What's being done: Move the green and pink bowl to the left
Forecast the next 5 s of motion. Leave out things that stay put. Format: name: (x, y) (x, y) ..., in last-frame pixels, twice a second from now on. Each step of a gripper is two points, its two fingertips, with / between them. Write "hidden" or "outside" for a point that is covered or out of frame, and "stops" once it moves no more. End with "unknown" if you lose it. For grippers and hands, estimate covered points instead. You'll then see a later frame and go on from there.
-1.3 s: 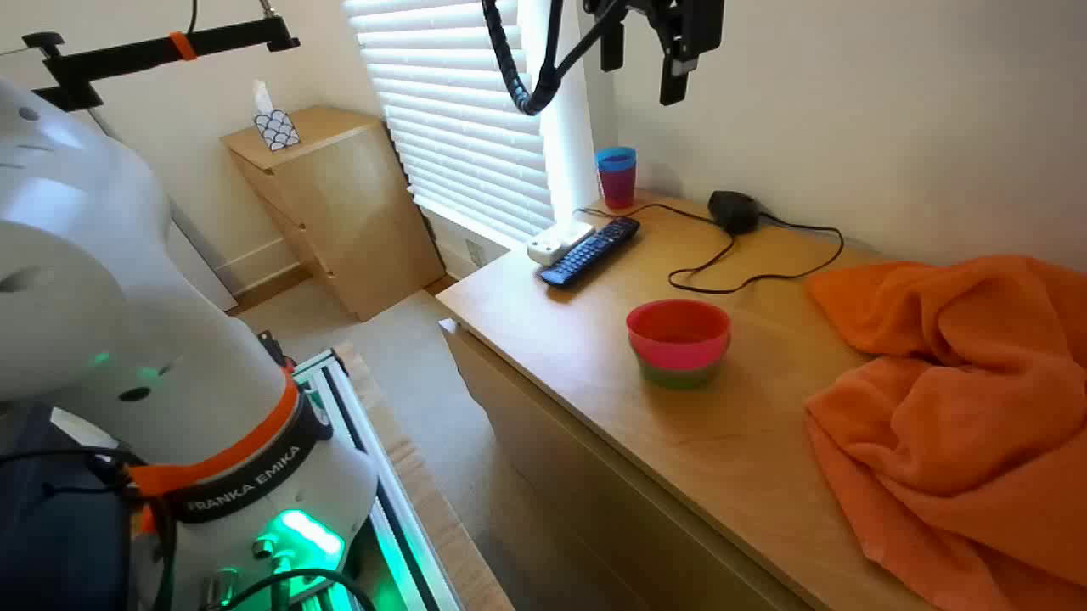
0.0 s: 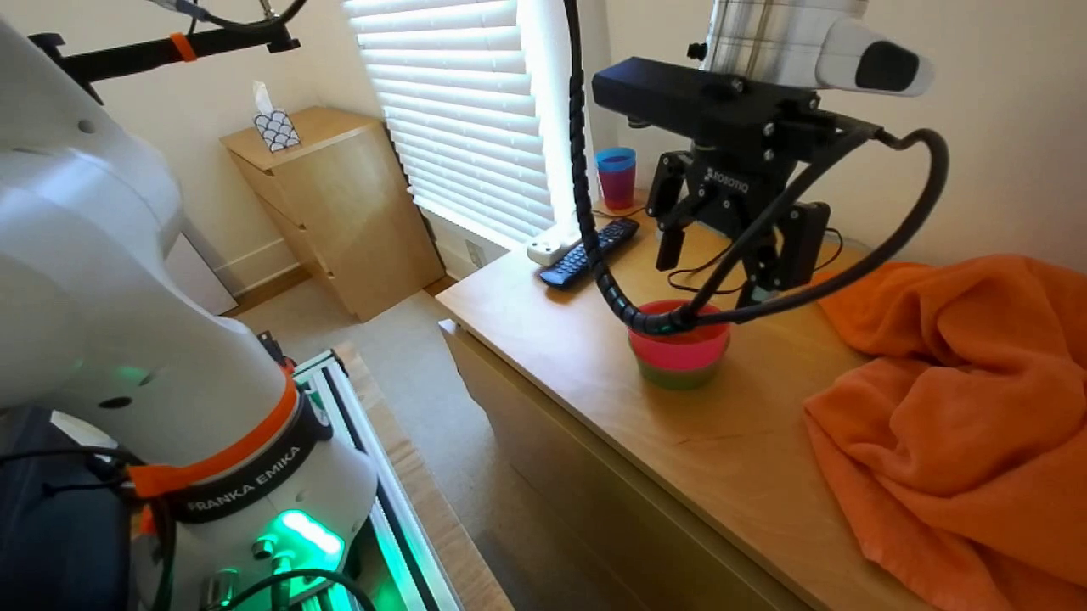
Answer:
green and pink bowl: (679, 343) (679, 343) (679, 343) (679, 343) (669, 343) (666, 340) (644, 351) (600, 317) (552, 280) (506, 259) (486, 255)
gripper: (741, 320)/(669, 273) (755, 313)/(681, 269) (755, 356)/(689, 315) (721, 381)/(687, 359) (708, 370)/(703, 367) (709, 362)/(704, 359) (690, 377)/(685, 374) (659, 353)/(655, 351) (587, 287)/(583, 285) (540, 270)/(537, 269) (513, 262)/(510, 261)

